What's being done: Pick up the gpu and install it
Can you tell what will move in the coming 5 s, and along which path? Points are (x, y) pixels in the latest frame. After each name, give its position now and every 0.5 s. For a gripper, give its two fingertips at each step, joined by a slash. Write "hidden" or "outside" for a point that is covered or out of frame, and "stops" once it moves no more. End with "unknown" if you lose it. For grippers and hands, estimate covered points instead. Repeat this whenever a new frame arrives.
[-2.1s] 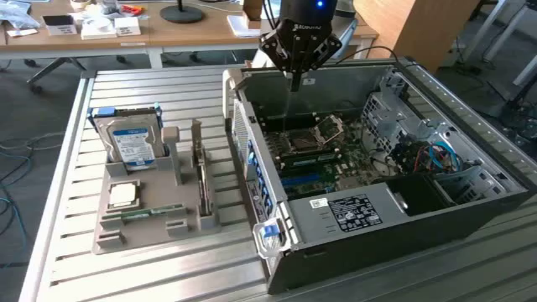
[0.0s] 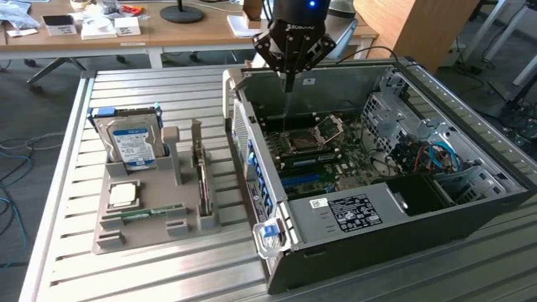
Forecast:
gripper: (287, 87)/(287, 87) (283, 87)/(283, 87) (279, 88)/(278, 88) (274, 88)/(274, 88) (270, 89)/(270, 89) (267, 89)/(267, 89) (265, 89)/(264, 89) (261, 90)/(261, 90) (257, 90)/(257, 90) (253, 90)/(253, 90) (249, 91)/(248, 91)

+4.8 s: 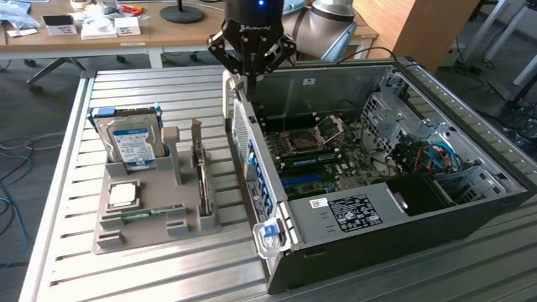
gripper: (250, 91)/(250, 91) (246, 91)/(246, 91) (242, 92)/(242, 92) (238, 92)/(237, 92) (232, 93)/(232, 93) (226, 94)/(226, 94) (220, 94)/(220, 94) (214, 95)/(214, 95) (208, 96)/(207, 96) (204, 97)/(203, 97) (199, 98)/(198, 98)

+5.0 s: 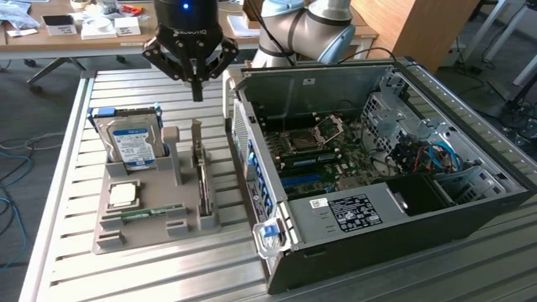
gripper: (199, 98)/(198, 98) (194, 99)/(194, 99) (193, 99)/(193, 99) (193, 100)/(193, 100) (193, 100)/(193, 100) (194, 101)/(193, 102) (194, 103)/(193, 103) (194, 104)/(193, 104) stops

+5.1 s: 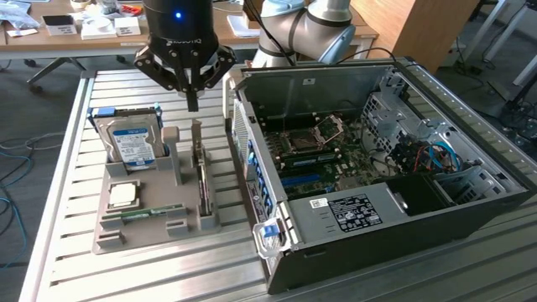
gripper: (194, 108)/(194, 108) (194, 110)/(194, 110) (194, 113)/(194, 113) (194, 116)/(194, 116) (194, 118)/(194, 118) (194, 121)/(194, 121) (194, 122)/(193, 122) stops

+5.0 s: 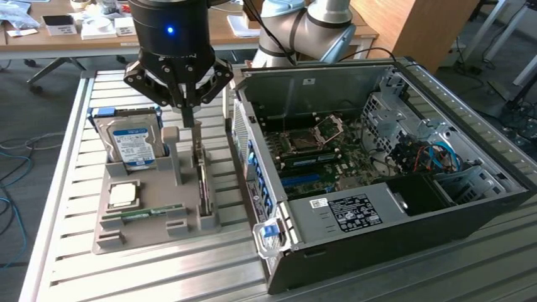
gripper: (190, 124)/(190, 124) (190, 124)/(190, 124) (191, 124)/(189, 124) (197, 124)/(183, 125) (203, 122)/(176, 125) (205, 122)/(174, 125) (206, 126)/(175, 129) (206, 130)/(176, 133) (206, 131)/(176, 133) (206, 134)/(177, 137) (207, 138)/(178, 141)

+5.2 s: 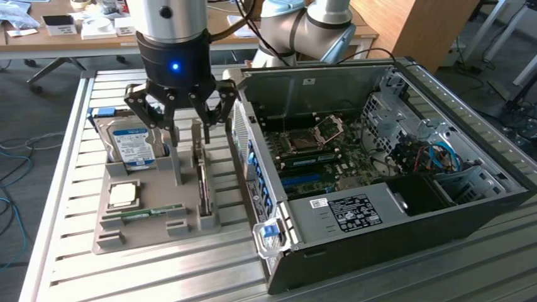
gripper: (207, 140)/(178, 143) (207, 144)/(179, 147) (208, 147)/(180, 150) (208, 151)/(180, 154) (208, 155)/(181, 158) (208, 157)/(182, 160) (208, 157)/(182, 160) (209, 159)/(182, 162) (209, 163)/(183, 166) (209, 166)/(184, 169) (209, 167)/(184, 170)

